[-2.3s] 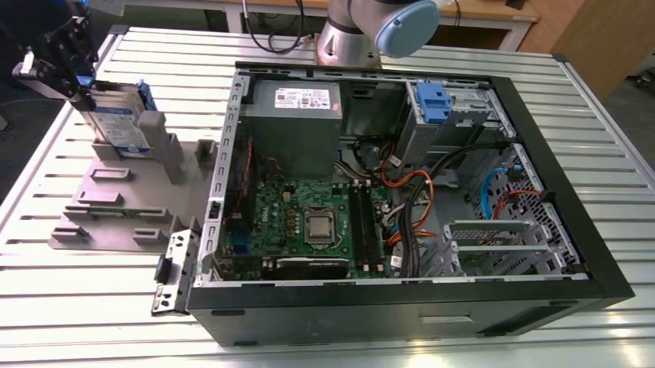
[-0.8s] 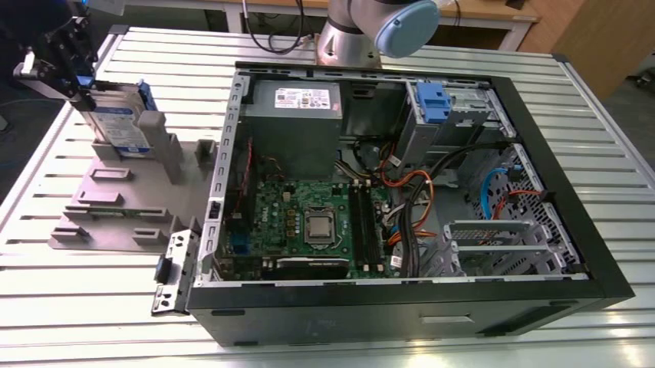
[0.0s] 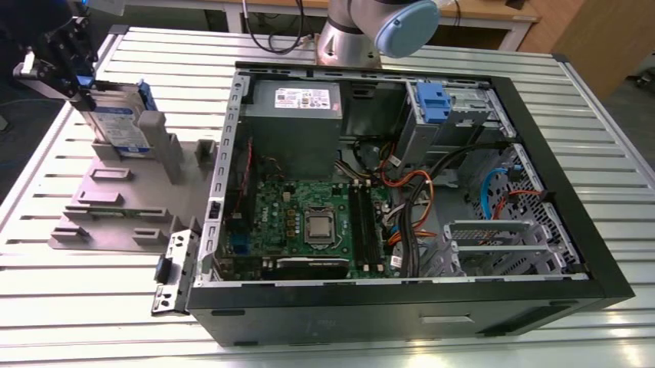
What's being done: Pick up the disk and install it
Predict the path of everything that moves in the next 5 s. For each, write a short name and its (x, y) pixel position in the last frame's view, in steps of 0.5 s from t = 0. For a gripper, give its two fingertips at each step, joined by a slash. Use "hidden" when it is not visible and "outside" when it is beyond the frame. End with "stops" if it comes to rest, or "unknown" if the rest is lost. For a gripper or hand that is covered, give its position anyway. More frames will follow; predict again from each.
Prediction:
hard disk in blue caddy: (122, 121) (121, 119) (120, 117) (120, 116) (119, 113) (117, 111) (116, 108) (115, 106) (114, 104) stops
gripper: (96, 98)/(88, 110) (95, 97)/(87, 109) (94, 95)/(86, 108) (93, 93)/(85, 105) (92, 91)/(83, 103) (90, 88)/(82, 100) (89, 86)/(80, 98) (87, 83)/(78, 95) (85, 80)/(76, 92) stops

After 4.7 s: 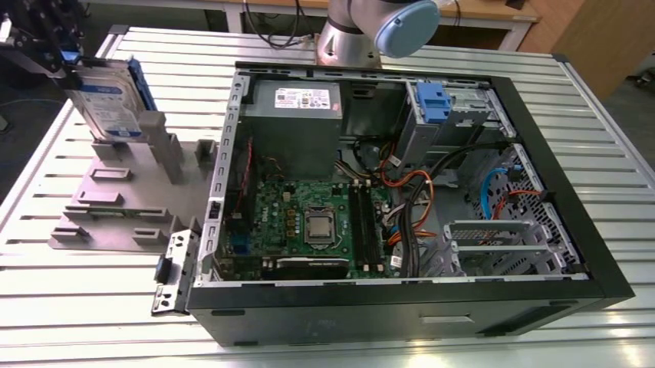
hard disk in blue caddy: (113, 101) (113, 100) (113, 100) (112, 98) (111, 96) (110, 94) (110, 93) (109, 93) stops
gripper: (83, 76)/(74, 88) (83, 75)/(74, 88) (82, 75)/(73, 87) (81, 74)/(72, 86) (80, 71)/(71, 83) (78, 68)/(69, 80) (77, 67)/(68, 79) (77, 66)/(68, 78) (76, 64)/(67, 76) stops

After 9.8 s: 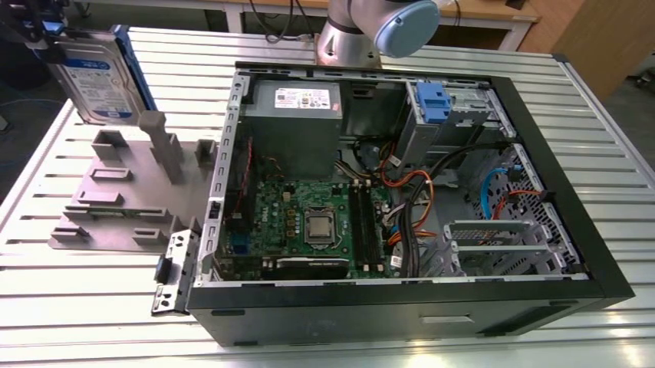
gripper: (68, 51)/(58, 63) (68, 49)/(57, 62) (67, 48)/(57, 60) (66, 47)/(56, 59) (66, 46)/(55, 58) (65, 45)/(54, 57) (64, 44)/(54, 56) (64, 42)/(53, 55) stops

